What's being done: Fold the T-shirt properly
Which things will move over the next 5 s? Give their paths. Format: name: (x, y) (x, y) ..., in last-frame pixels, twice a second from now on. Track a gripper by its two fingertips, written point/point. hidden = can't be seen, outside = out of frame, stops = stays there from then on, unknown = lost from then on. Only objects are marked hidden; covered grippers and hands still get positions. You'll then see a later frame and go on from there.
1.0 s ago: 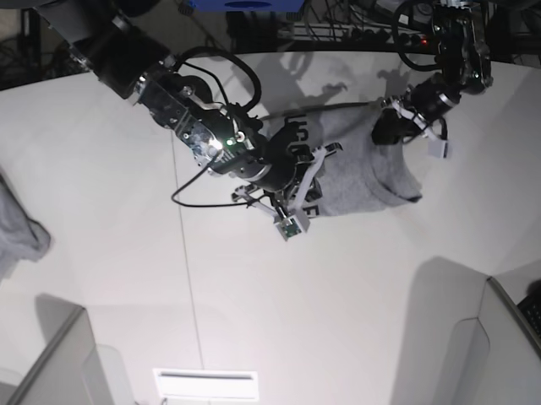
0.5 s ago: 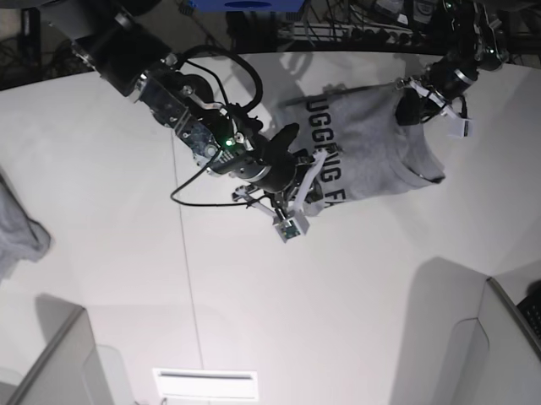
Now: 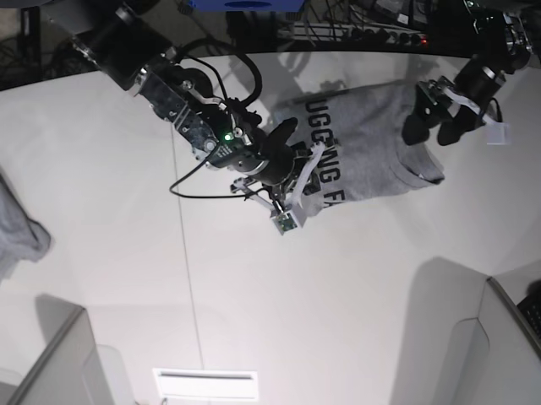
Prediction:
grey T-shirt with black lettering: (358, 144) (356, 145) (354, 145) (353, 146) (353, 143) (331, 133) (309, 138) (285, 139) (274, 145) (264, 155) (261, 162)
robot's left gripper: (446, 143)/(415, 141) (427, 148)/(399, 153) (402, 151)/(390, 155) (396, 148)/(394, 148) (384, 151)/(381, 150) (360, 169)/(357, 165) (322, 179)/(321, 175) (283, 189)/(282, 184) (251, 193)/(252, 189) (242, 196)/(243, 192) (251, 199)/(252, 195)
robot's right gripper: (314, 195)/(314, 196) (314, 192)/(314, 192) (314, 188)/(314, 188) (246, 202)/(246, 202) (160, 177)/(159, 176) (131, 161)/(131, 161) (129, 135)/(129, 135) (130, 121)/(130, 121) stops

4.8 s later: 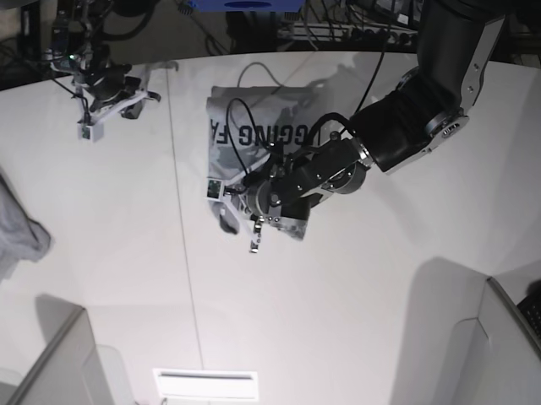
robot's left gripper: (249, 198)/(250, 194) (252, 201)/(252, 196) (247, 214)/(250, 197) (241, 245)/(248, 206) (236, 298)/(232, 254) (345, 269)/(345, 269) (362, 185)/(362, 185) (371, 119)/(371, 119) (379, 59)/(379, 59) outside outside
robot's right gripper: (133, 121)/(133, 121) (133, 121)/(133, 121) (133, 121)/(133, 121) (134, 121)/(134, 121) (134, 121)/(134, 121) (137, 148)/(137, 148) (109, 149)/(109, 149) (118, 107)/(118, 107) (90, 47)/(90, 47) outside outside

